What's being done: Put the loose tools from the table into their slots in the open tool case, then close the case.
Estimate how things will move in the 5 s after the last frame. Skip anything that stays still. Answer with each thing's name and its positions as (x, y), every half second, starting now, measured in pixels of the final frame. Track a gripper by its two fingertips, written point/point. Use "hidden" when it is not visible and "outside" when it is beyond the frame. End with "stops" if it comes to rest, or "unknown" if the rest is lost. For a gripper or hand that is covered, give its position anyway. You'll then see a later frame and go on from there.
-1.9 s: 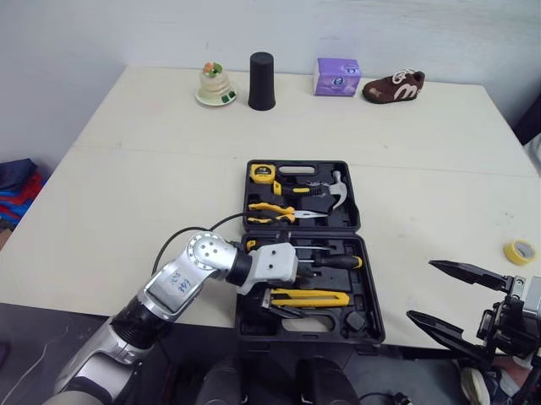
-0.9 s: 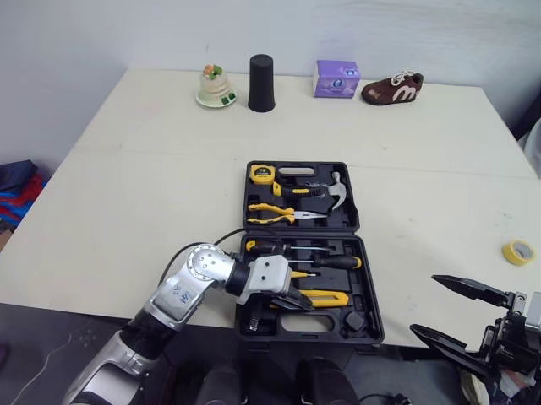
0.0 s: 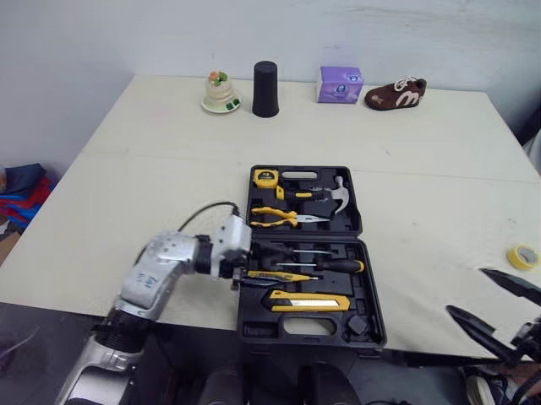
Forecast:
yellow tape roll: (519, 252) (519, 252) (519, 252) (519, 252) (519, 252) (519, 252) (519, 252) (514, 249) (475, 248) (384, 314) (358, 326)
left gripper: (290, 251)/(280, 282) (135, 202)/(164, 221) (125, 184)/(158, 203) (155, 180)/(183, 204) (247, 195)/(256, 235) (280, 200)/(285, 248) (273, 202)/(284, 250) (272, 199)/(283, 247) (277, 198)/(287, 247) (281, 202)/(287, 258) (273, 242)/(269, 299)
right gripper: (480, 269)/(446, 307) outside outside outside (534, 245)/(511, 268) (527, 245)/(502, 265) (522, 248)/(497, 261) (494, 251)/(483, 258) (473, 250)/(466, 258) (387, 316)/(388, 331) (360, 324)/(363, 343)

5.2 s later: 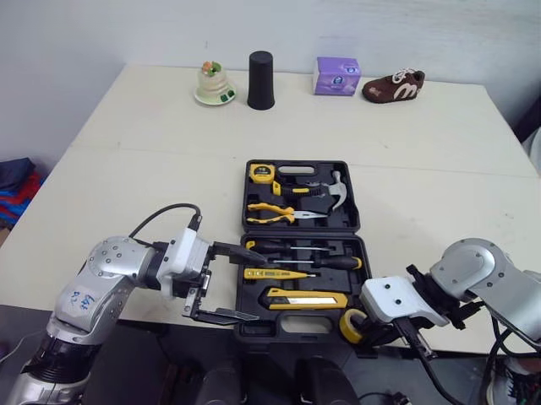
left gripper: (268, 261)/(260, 318) (267, 259)/(260, 315) (265, 252)/(260, 308) (261, 244)/(260, 299) (255, 245)/(252, 298) (225, 221)/(236, 262) (228, 227)/(230, 234) (249, 229)/(248, 235) (246, 217)/(251, 230) (248, 195)/(249, 201) (254, 192)/(254, 196)
right gripper: (354, 321)/(358, 342) (355, 316)/(361, 338) (351, 311)/(361, 337) (347, 305)/(359, 337) (337, 321)/(337, 328) (350, 282)/(350, 288) (386, 239)/(385, 244) (365, 241)/(366, 246) (372, 238)/(369, 251) (382, 225)/(380, 231) (377, 218)/(376, 222)

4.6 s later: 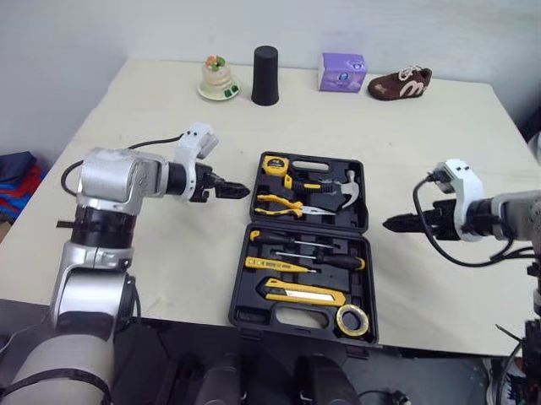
yellow utility knife: (301, 293) (301, 293) (301, 293) (302, 288) (306, 263) (308, 245) hidden hidden hidden hidden hidden
yellow tape roll: (352, 321) (352, 321) (352, 321) (352, 315) (355, 288) (356, 265) hidden hidden hidden hidden hidden
black plastic tool case: (307, 251) (307, 251) (307, 251) (308, 245) (314, 214) (322, 199) (315, 236) (318, 237) (322, 236) (326, 231) (329, 228)
left gripper: (249, 190)/(249, 193) (255, 193)/(255, 197) (261, 196)/(261, 200) (267, 194)/(266, 199) (269, 174)/(268, 179) (260, 168)/(261, 174) (213, 195)/(229, 214) (246, 185)/(253, 195) (266, 181)/(267, 186) (260, 195)/(260, 200) (274, 212)/(274, 216)
right gripper: (384, 222)/(383, 225) (375, 217)/(374, 221) (366, 212)/(365, 216) (360, 204)/(360, 209) (369, 187)/(368, 192) (379, 178)/(373, 183) (421, 225)/(402, 246) (390, 278)/(382, 288) (368, 301)/(368, 305) (370, 277)/(369, 281) (380, 264)/(378, 268)

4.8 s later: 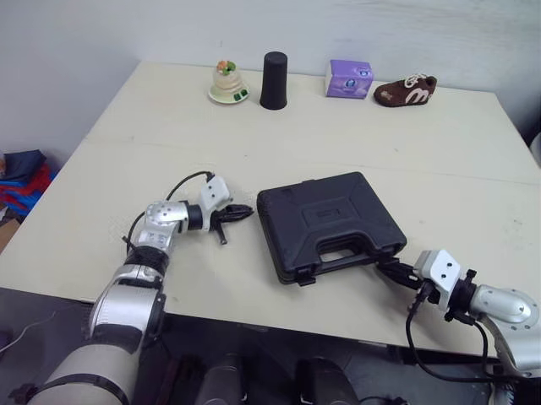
left gripper: (253, 208)/(253, 213) (307, 216)/(306, 221) (361, 224)/(360, 229) (387, 231)/(385, 236) (387, 237)/(385, 241) (386, 242)/(384, 246) (384, 241)/(382, 245) (379, 239)/(377, 243) (374, 236)/(373, 240) (335, 242)/(334, 247) (298, 250)/(297, 255)
right gripper: (378, 262)/(376, 267) (383, 265)/(380, 270) (387, 268)/(384, 272) (384, 266)/(381, 270) (388, 262)/(385, 266) (391, 257)/(389, 262) (390, 254)/(387, 259) (385, 252)/(382, 256) (385, 260)/(382, 264) (350, 279)/(348, 284) (314, 294)/(312, 299)

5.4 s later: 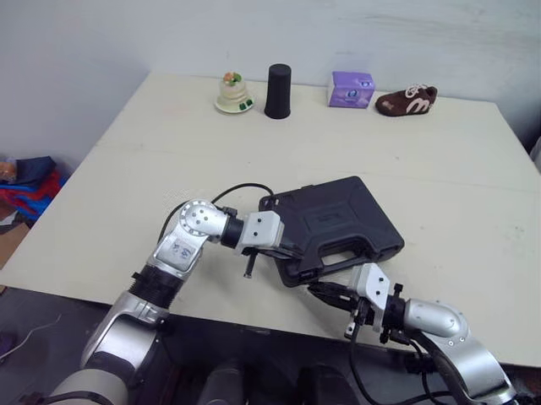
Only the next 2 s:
left gripper: (303, 252)/(302, 257) (302, 246)/(300, 251) (299, 246)/(298, 251) (247, 232)/(251, 250) (177, 211)/(188, 249)
right gripper: (309, 283)/(308, 289) (302, 280)/(301, 285) (304, 278)/(303, 283) (383, 256)/(374, 278) (480, 219)/(459, 267)

